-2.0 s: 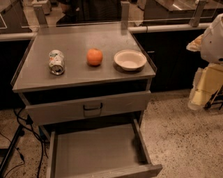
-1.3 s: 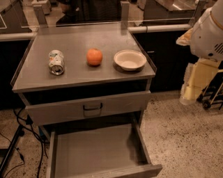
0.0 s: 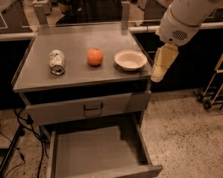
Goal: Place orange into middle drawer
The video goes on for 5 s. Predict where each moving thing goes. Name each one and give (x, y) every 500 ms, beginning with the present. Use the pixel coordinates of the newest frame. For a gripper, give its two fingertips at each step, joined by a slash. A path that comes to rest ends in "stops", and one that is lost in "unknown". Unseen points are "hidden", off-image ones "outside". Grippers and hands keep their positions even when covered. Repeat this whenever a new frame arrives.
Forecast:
robot gripper with yellow fingers: (155, 80)/(156, 33) (146, 76)/(146, 29) (137, 72)/(136, 26) (129, 67)/(128, 23) (124, 62)/(124, 21) (118, 56)/(120, 19) (116, 54)/(118, 18) (114, 56)/(117, 22) (111, 56)/(114, 24) (106, 56)/(109, 25) (98, 58)/(100, 27)

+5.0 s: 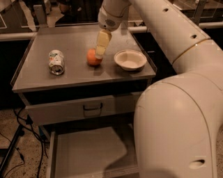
robot gripper with yellow fingers: (98, 58)/(100, 27) (96, 58)/(97, 28) (96, 60)/(97, 31) (100, 61)/(102, 34) (99, 61)/(102, 34) (96, 62)/(99, 34) (89, 63)/(91, 34) (91, 64)/(93, 36) (95, 67)/(98, 41) (93, 67)/(96, 41) (91, 66)/(93, 40)

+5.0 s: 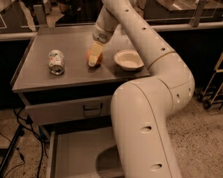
orange: (94, 57) (94, 57) (94, 57) (94, 56) (94, 55) (95, 53) (97, 45) (96, 47) (94, 53) (93, 59) (92, 67)
robot gripper with yellow fingers: (91, 66)/(93, 40) (90, 68)/(93, 43) (90, 68)/(92, 45) (90, 66)/(92, 48) (90, 64)/(92, 52) (90, 61)/(92, 50) (92, 54)/(94, 42) (90, 57)/(92, 44) (87, 64)/(90, 49) (85, 70)/(88, 55) (83, 78)/(86, 63)

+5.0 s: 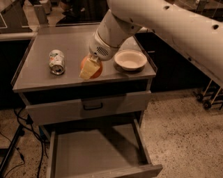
orange: (92, 67) (98, 83) (106, 104) (107, 109) (111, 122) (111, 125) (109, 132) (109, 142) (108, 147) (106, 151) (105, 152)
robot gripper with yellow fingers: (83, 78)/(86, 63) (89, 94)/(92, 78) (97, 115)/(100, 99) (99, 120)/(101, 105) (102, 132)/(105, 118) (102, 135)/(105, 122) (100, 141)/(103, 129) (100, 150)/(103, 138) (100, 154)/(102, 143) (98, 157)/(101, 146) (97, 158)/(100, 148)

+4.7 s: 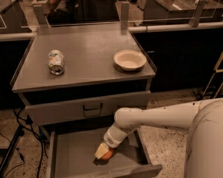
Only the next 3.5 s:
orange: (106, 152) (105, 153) (105, 153) (105, 154) (105, 156) stops
robot gripper with yellow fingers: (97, 157)/(100, 147) (97, 158)/(100, 148) (97, 158)/(100, 148) (97, 158)/(100, 149) (97, 160)/(100, 152) stops

